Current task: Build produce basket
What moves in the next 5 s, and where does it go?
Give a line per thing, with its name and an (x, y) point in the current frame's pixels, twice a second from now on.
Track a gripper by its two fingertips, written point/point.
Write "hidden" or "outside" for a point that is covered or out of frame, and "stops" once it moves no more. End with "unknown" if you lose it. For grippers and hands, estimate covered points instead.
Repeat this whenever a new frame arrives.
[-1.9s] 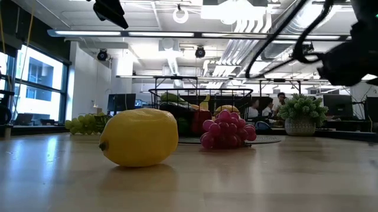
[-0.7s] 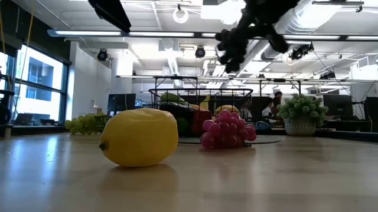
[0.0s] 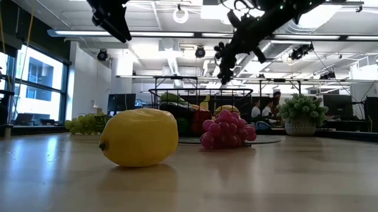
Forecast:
black grape bunch: (227, 61) (225, 90) (223, 96) (221, 103) stops
green grape bunch: (89, 124) (89, 124) (89, 124) (89, 124) (90, 124) (91, 124) (93, 122) (97, 116) (112, 94) (151, 55) (190, 38)
robot's left gripper: (126, 42)/(130, 40) (122, 46)/(128, 45) (116, 50)/(124, 50) (106, 64)/(114, 64) (99, 85)/(107, 86) (92, 109)/(97, 111) (90, 127)/(94, 132) (89, 128)/(90, 129) (106, 102)/(107, 102) (150, 63)/(151, 62) (195, 34)/(196, 32)
robot's right gripper: (222, 55)/(222, 55) (220, 85)/(220, 85) (224, 90)/(227, 93) (227, 83)/(233, 89) (225, 78)/(231, 84) (225, 78)/(232, 84) (225, 78)/(232, 84) (225, 78)/(232, 84) (225, 78)/(231, 84) (225, 77)/(231, 84) (224, 67)/(231, 72)

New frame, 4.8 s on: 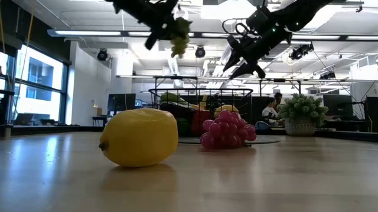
green grape bunch: (179, 37) (206, 41) (220, 67) (223, 83) (227, 86) (231, 95) (233, 101) stops
robot's left gripper: (182, 41)/(183, 39) (211, 36)/(212, 34) (224, 67)/(226, 65) (228, 88)/(231, 84) (227, 90)/(233, 80) (222, 87)/(230, 78) (212, 85)/(220, 77) (191, 58)/(198, 50) (160, 41)/(165, 34) (139, 42)/(144, 34) (139, 42)/(143, 33)
robot's right gripper: (223, 72)/(229, 78) (231, 61)/(238, 65) (234, 64)/(242, 67) (236, 66)/(244, 69) (238, 68)/(246, 71) (238, 69)/(246, 72) (238, 70)/(246, 73) (230, 67)/(237, 72) (228, 57)/(237, 65) (252, 47)/(266, 57) (307, 44)/(332, 57)

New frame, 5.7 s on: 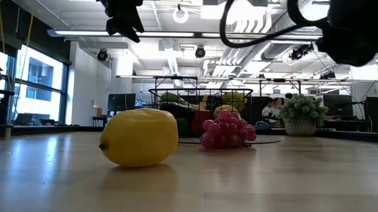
reddish sweet potato: hidden hidden hidden (263, 82) (230, 74) (198, 65) (194, 79) (191, 92) (188, 102) stops
robot's left gripper: (139, 41)/(143, 33) (139, 42)/(143, 33) (139, 42)/(142, 34) (135, 44)/(138, 36) (133, 46)/(137, 39) (131, 47)/(139, 40) (130, 48)/(139, 41) (130, 48)/(139, 41) (124, 54)/(136, 49) (115, 83)/(129, 81) (114, 109)/(124, 109)
robot's right gripper: outside outside outside (257, 86)/(261, 88) (197, 64)/(199, 66) (198, 68)/(198, 68) (194, 93)/(193, 92) (194, 95)/(192, 93) (190, 77)/(193, 76) (195, 65)/(200, 65) (199, 65)/(204, 66)

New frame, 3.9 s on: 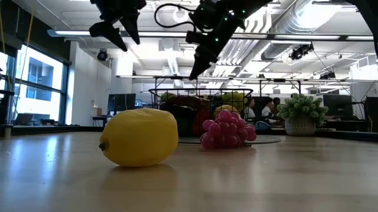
small orange fruit: hidden hidden hidden hidden hidden hidden (130, 95) (146, 85) (162, 75) (164, 94) (164, 97)
robot's left gripper: (127, 50)/(138, 44) (117, 76)/(130, 73) (113, 105)/(123, 104) (115, 122)/(123, 123) (114, 129)/(122, 131) (118, 129)/(121, 130) (129, 99)/(133, 98) (151, 75)/(154, 72) (162, 77)/(166, 73) (163, 96)/(168, 93) (165, 89)/(173, 83)
robot's right gripper: (190, 80)/(192, 79) (195, 66)/(199, 66) (198, 65)/(203, 66) (200, 66)/(206, 67) (201, 66)/(207, 67) (201, 66)/(207, 67) (205, 68)/(211, 69) (205, 69)/(212, 69) (206, 70)/(213, 70) (213, 75)/(219, 76) (209, 71)/(215, 74)

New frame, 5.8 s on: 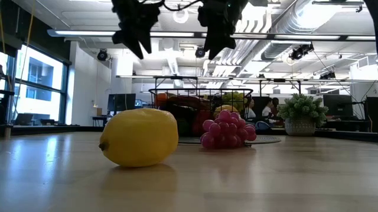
yellow lemon: (139, 137) (139, 137) (139, 137) (139, 137) (139, 137) (139, 137) (141, 136) (142, 135) (151, 123) (163, 96) (181, 82)
robot's left gripper: (143, 59)/(150, 54) (114, 58)/(118, 50) (106, 47)/(110, 37) (105, 46)/(109, 37) stops
robot's right gripper: (205, 52)/(209, 59) (199, 32)/(203, 45) (195, 8)/(188, 22) outside/(162, 2) (173, 14)/(152, 31) (167, 49)/(136, 60) (158, 103)/(126, 105) (163, 151)/(135, 147) (165, 143)/(158, 144) (166, 103)/(167, 104) (178, 78)/(182, 79)

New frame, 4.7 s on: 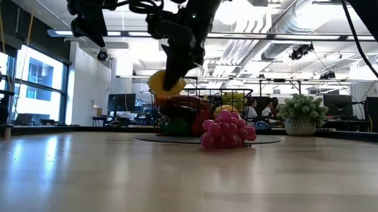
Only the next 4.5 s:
yellow lemon: (167, 83) (191, 81) (216, 79) (222, 90) (222, 99) stops
robot's left gripper: (104, 46)/(106, 37) (104, 47)/(106, 38) (104, 47)/(106, 38) (102, 46)/(107, 35) (93, 37)/(100, 23) (70, 25)/(78, 7) (8, 24)/(15, 1) outside outside outside
robot's right gripper: (167, 90)/(170, 91) (189, 72)/(193, 73) (220, 81)/(222, 82) (226, 88)/(226, 90) (225, 91)/(226, 93) (226, 83)/(229, 86) (226, 69)/(232, 73) (229, 65)/(235, 70) (228, 61)/(233, 66) (228, 61)/(234, 66)

